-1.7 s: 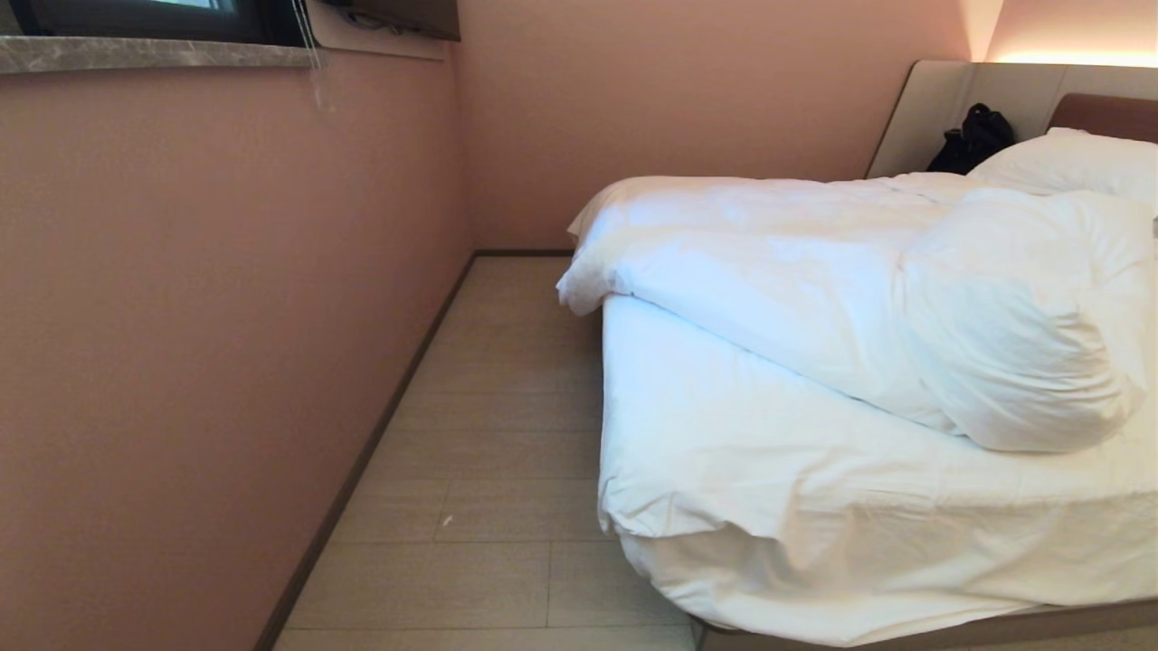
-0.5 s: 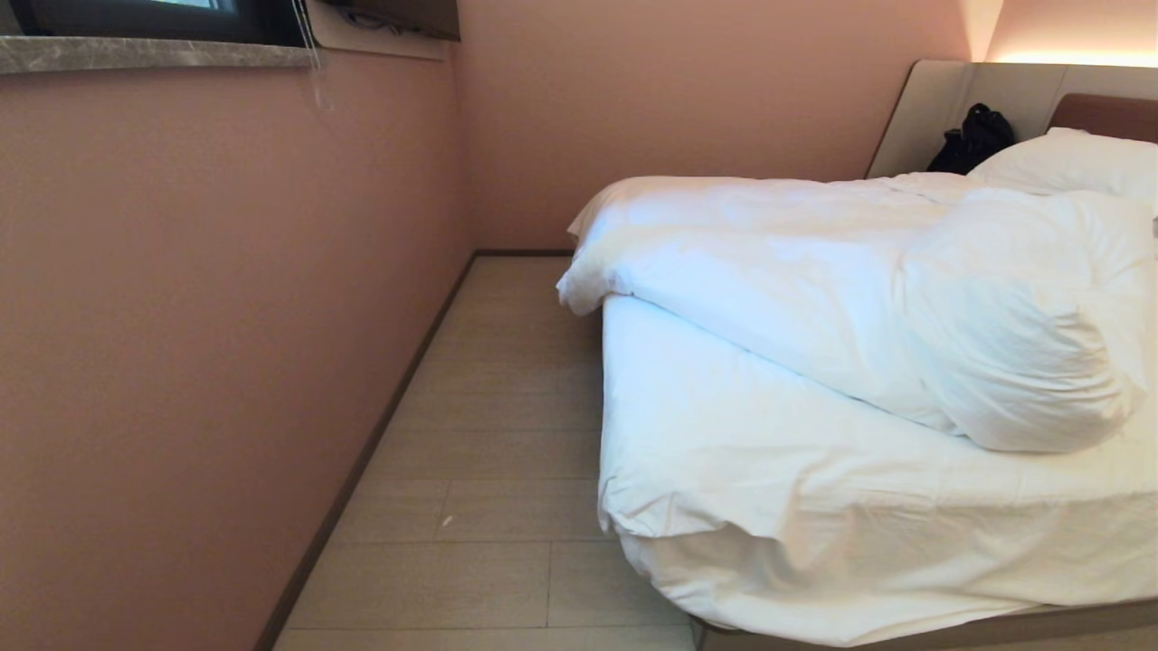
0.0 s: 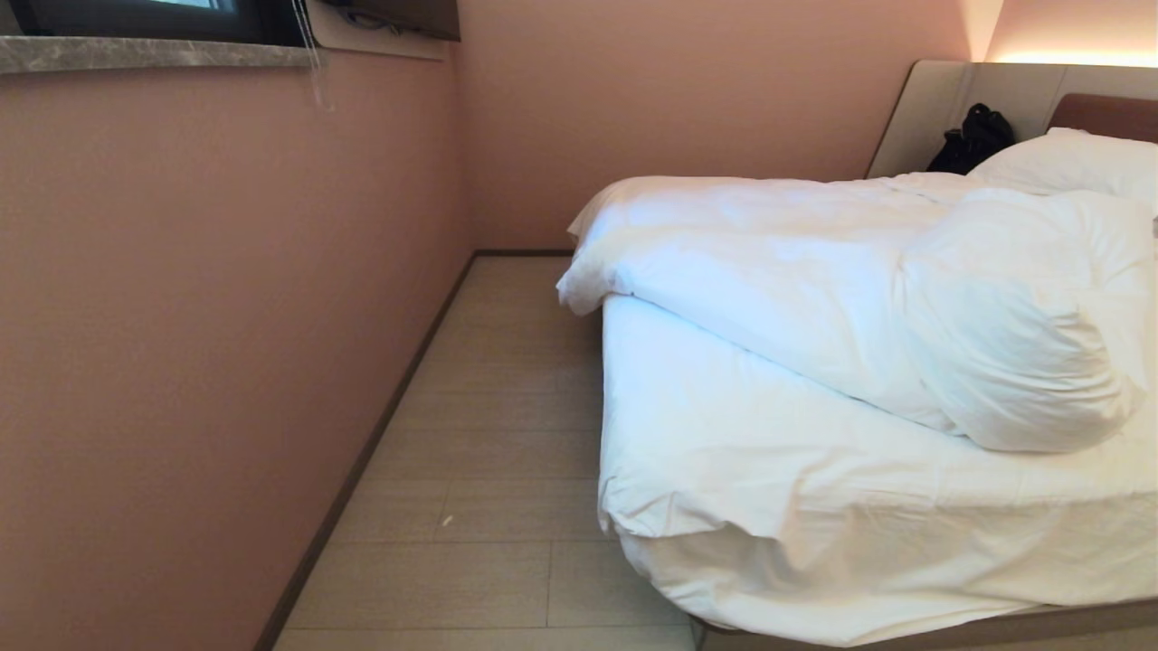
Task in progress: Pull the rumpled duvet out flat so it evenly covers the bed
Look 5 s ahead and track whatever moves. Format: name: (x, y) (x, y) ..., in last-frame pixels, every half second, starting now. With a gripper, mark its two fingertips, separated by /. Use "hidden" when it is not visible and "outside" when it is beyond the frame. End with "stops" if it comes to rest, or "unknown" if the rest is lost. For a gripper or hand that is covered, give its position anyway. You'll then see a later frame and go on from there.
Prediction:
white duvet: (872, 295) (890, 311) (903, 322) (905, 324) (905, 324) (885, 325) (860, 328) (819, 330) (779, 332) (739, 333) (697, 333)

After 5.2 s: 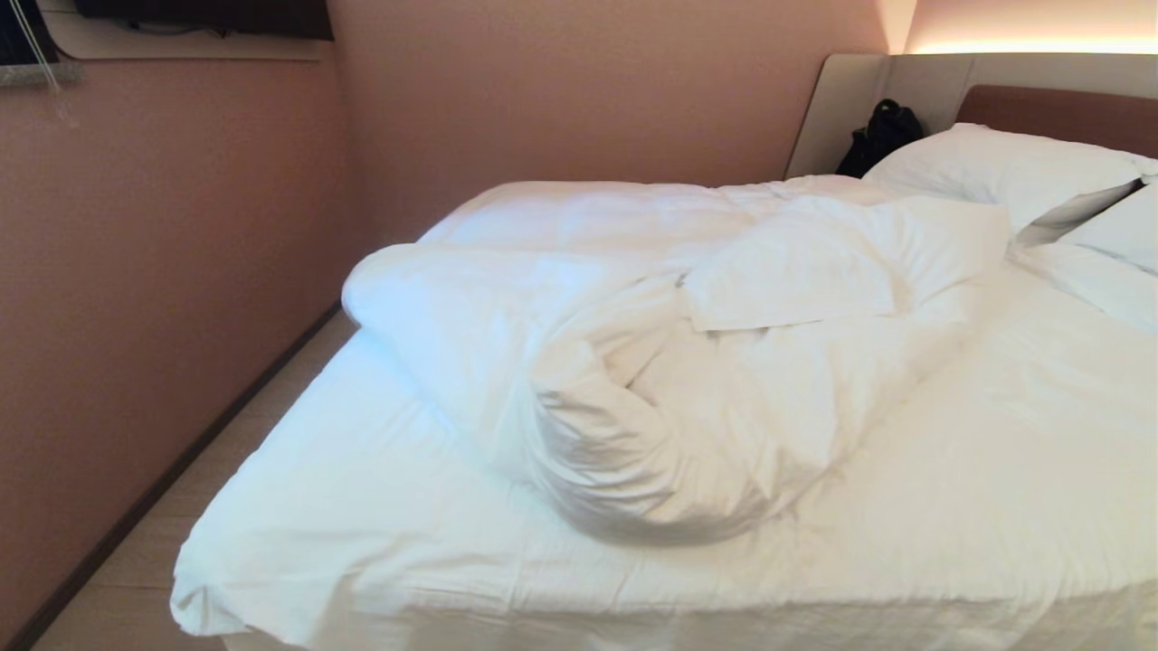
white duvet: (680, 333) (650, 333) stops
robot's left gripper: outside outside outside outside outside (13, 481)/(17, 481) (279, 270)/(282, 270) (477, 291)/(479, 292) (522, 302)/(525, 303) (547, 291)/(555, 297) (546, 288)/(592, 324)

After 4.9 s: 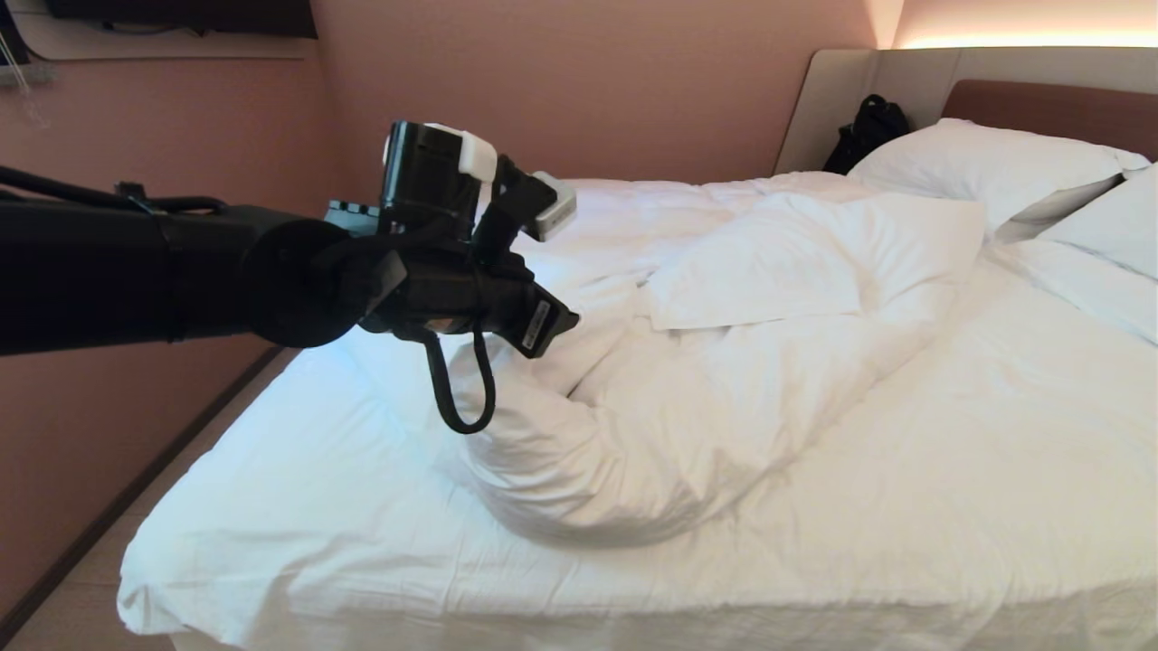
white duvet: (644, 333) (644, 333) (644, 333) (643, 334) (640, 336) (634, 341) (628, 347) (621, 353) stops
robot's left gripper: (543, 285)/(583, 315) (545, 305)/(601, 350) (530, 323)/(588, 370) (518, 333)/(575, 376) (537, 354)/(547, 361) (507, 367)/(510, 369) (460, 414)/(464, 416) (430, 470)/(434, 471) (410, 478)/(459, 491) (399, 405)/(477, 420) (321, 296)/(431, 301)

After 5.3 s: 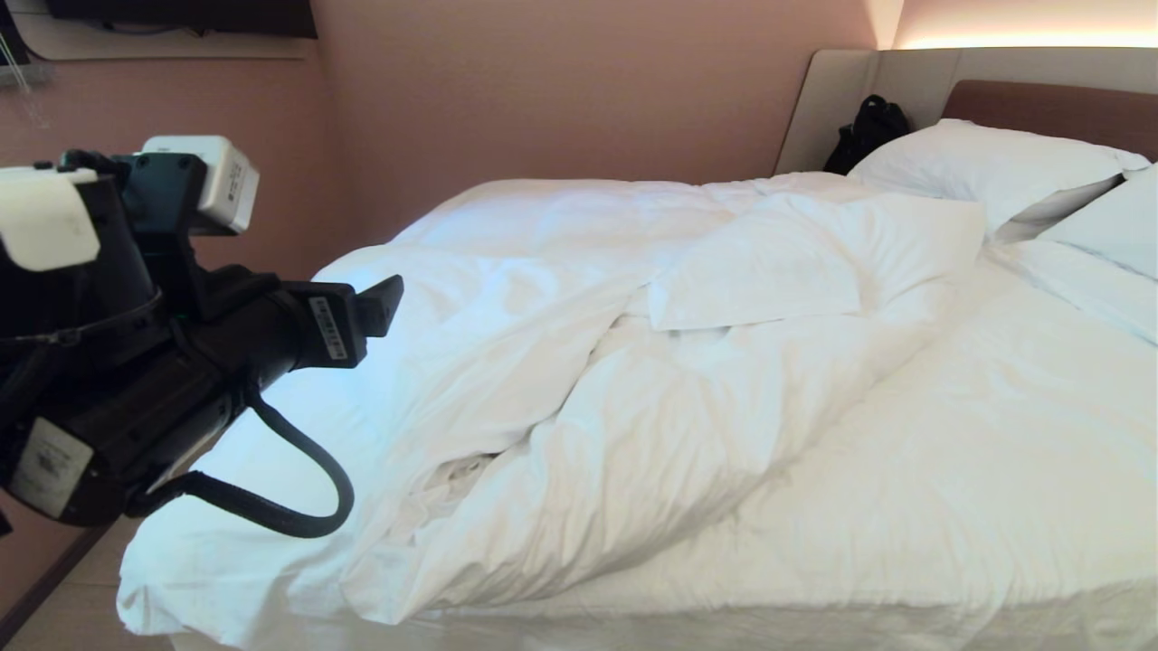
robot's left gripper: (284, 274)/(406, 276) (291, 277)/(409, 270) (309, 279)/(423, 269) (319, 288)/(431, 279) (334, 300)/(442, 293) (336, 303)/(443, 296) (337, 304)/(444, 298) (342, 308)/(448, 303) (378, 309)/(413, 308) (399, 315)/(402, 315) (429, 289)/(431, 289)

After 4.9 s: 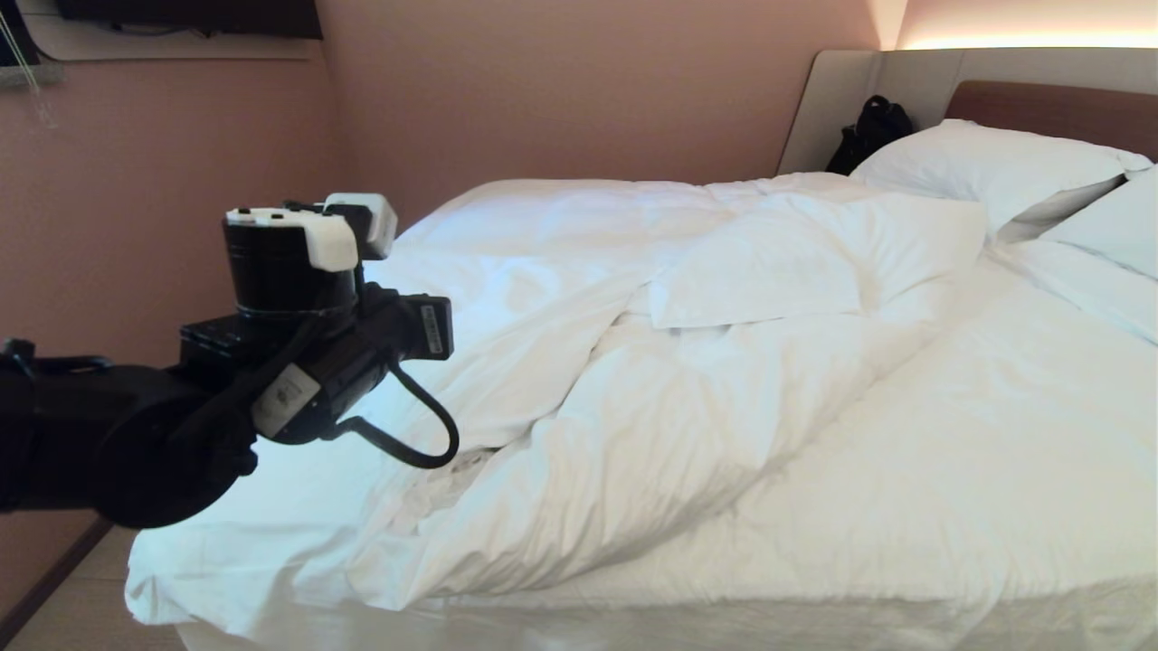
robot's left gripper: (425, 296)/(428, 297) (446, 270)/(448, 270) (460, 312)/(462, 313) (484, 320)/(486, 321) (495, 316)/(535, 333) (503, 314)/(559, 340) (511, 333)/(570, 361) (515, 353)/(572, 382) (509, 365)/(562, 392) (526, 375)/(541, 383) (519, 355)/(523, 356)

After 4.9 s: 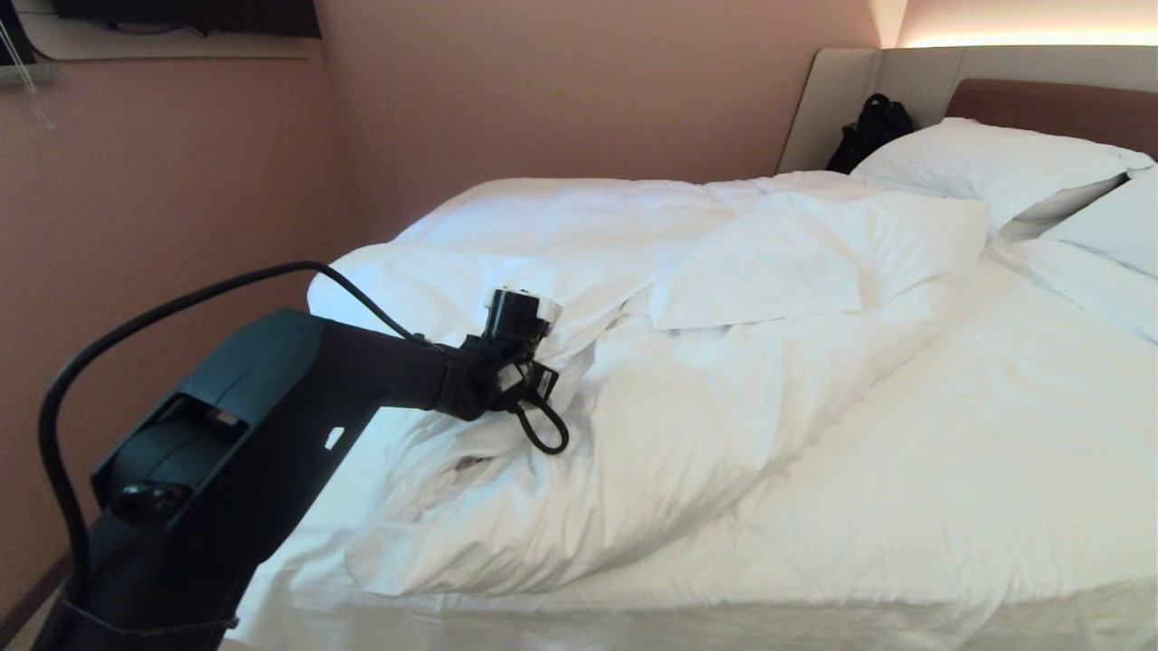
white duvet: (615, 354) (610, 360) (595, 370) (579, 381) (561, 391) stops
robot's left gripper: (523, 362)/(526, 363) (464, 323)/(468, 324) (381, 316)/(385, 317) (270, 398)/(276, 399) (198, 479)/(205, 478) (195, 522)/(202, 520) (250, 549)/(256, 547) (232, 565)/(293, 550) (169, 478)/(255, 467) (109, 267)/(148, 258) (280, 291)/(282, 291)

